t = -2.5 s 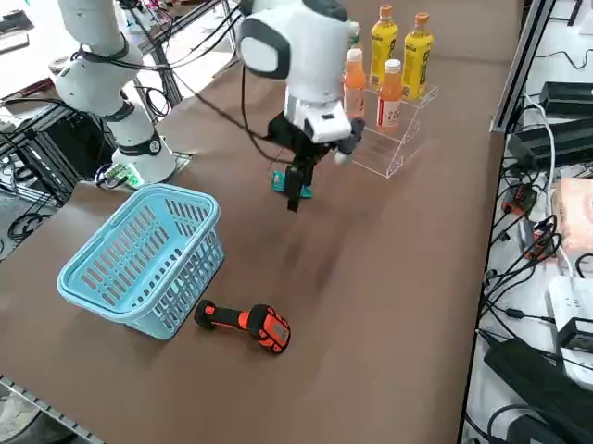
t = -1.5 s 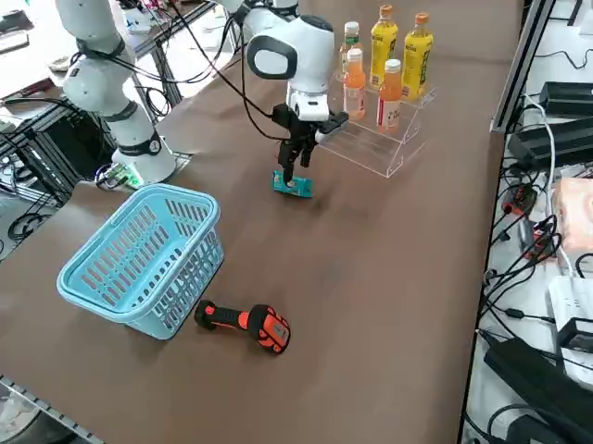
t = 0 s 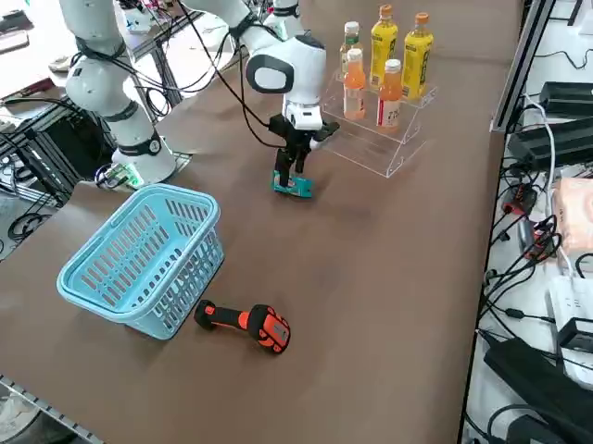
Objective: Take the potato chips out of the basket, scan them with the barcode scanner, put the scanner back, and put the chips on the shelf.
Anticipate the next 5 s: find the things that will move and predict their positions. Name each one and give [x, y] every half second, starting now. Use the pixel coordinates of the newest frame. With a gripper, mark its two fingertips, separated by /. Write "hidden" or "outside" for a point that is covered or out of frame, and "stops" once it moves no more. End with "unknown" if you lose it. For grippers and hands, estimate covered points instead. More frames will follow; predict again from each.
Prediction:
teal snack packet: [292, 185] [292, 185] [292, 185] [292, 184] [293, 184] [294, 183] [310, 161] [326, 139] [334, 129] stops
gripper: [284, 185]/[299, 172] [282, 189]/[297, 177] [281, 191]/[295, 180] [282, 192]/[293, 184] [283, 192]/[291, 185] [285, 189]/[293, 183] [302, 156]/[309, 152] [320, 139]/[328, 133] [327, 132]/[335, 125] [327, 138]/[334, 131] [327, 141]/[334, 134]

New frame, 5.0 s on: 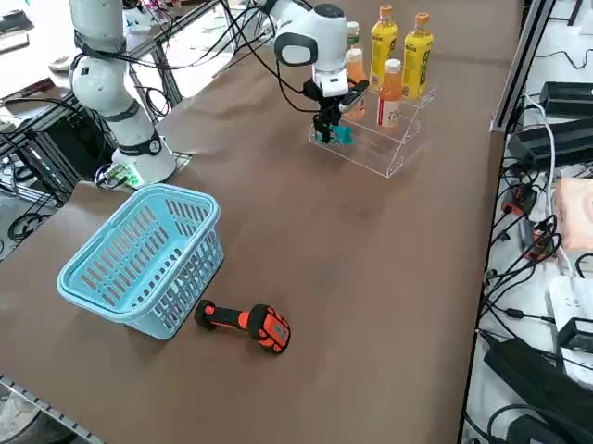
gripper: [327, 141]/[334, 134] [327, 141]/[335, 133] [325, 142]/[337, 130] [326, 141]/[340, 127] [326, 139]/[341, 120] [322, 140]/[337, 117] [309, 110]/[324, 85] [284, 79]/[305, 56] [264, 75]/[288, 51] [245, 77]/[269, 53] [244, 75]/[269, 51]

